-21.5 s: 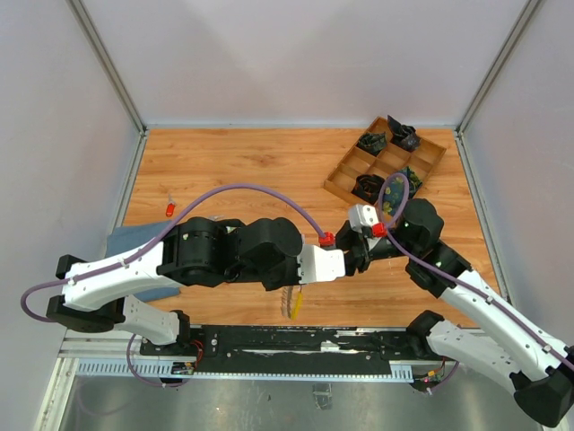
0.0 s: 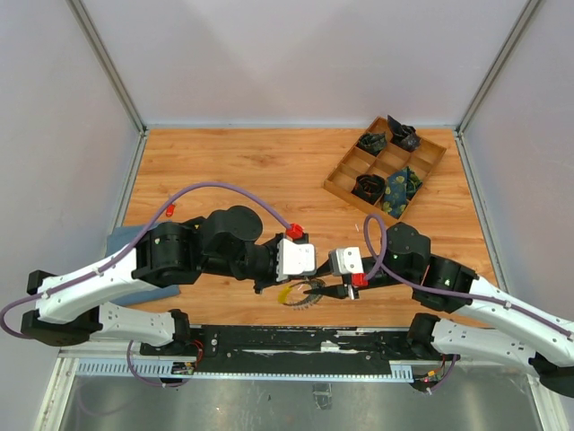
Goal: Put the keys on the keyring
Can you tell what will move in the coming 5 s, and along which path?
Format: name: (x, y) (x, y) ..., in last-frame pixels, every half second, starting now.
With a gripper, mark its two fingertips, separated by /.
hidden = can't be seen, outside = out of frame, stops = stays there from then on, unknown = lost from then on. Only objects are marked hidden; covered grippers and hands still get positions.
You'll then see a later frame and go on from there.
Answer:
large keyring with yellow sleeve: (301, 294) (304, 289) (307, 284) (310, 279) (313, 274) (313, 271) (311, 268) (310, 265) (308, 262) stops
robot's left gripper: (303, 276)/(303, 277) (296, 265)/(296, 267) (288, 248)/(292, 257) (295, 252)/(301, 270) (305, 263)/(306, 264) (305, 273)/(305, 273) (303, 278)/(303, 278) (302, 261)/(302, 261) (300, 256)/(300, 256) stops
robot's right gripper: (304, 291)/(302, 280) (306, 274)/(306, 270) (313, 269)/(313, 265) (316, 259)/(317, 256) (318, 259)/(318, 255) (333, 267)/(335, 251) (340, 276)/(341, 259) (329, 261)/(335, 238) (321, 247)/(326, 233) (326, 241)/(328, 236) (327, 245)/(328, 239)

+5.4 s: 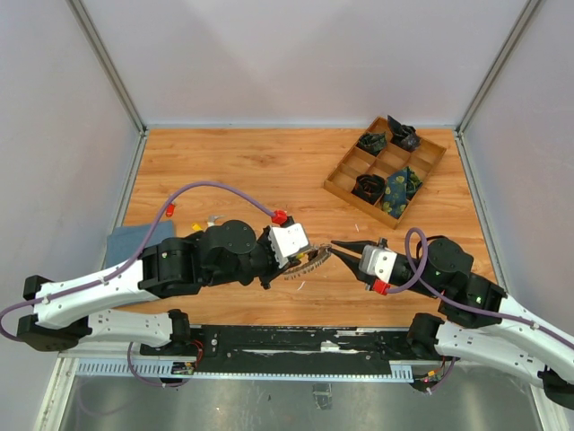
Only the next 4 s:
large keyring with yellow sleeve: (306, 260) (305, 263) (308, 266) (315, 272) (322, 277) (329, 274) (336, 269) (343, 263) (350, 258)
robot's left gripper: (300, 259)/(300, 260) (300, 261)/(300, 261) (299, 261)/(299, 261) (299, 261)/(299, 262) (296, 256)/(299, 264) (297, 249)/(303, 263) (284, 241)/(291, 255) (282, 244)/(289, 257) (287, 244)/(295, 257)
robot's right gripper: (328, 247)/(329, 242) (326, 252)/(326, 249) (329, 251)/(329, 251) (328, 252)/(328, 251) (328, 256)/(328, 255) (327, 255)/(327, 255) (341, 262)/(341, 262) (340, 268)/(340, 268) (354, 254)/(354, 254)

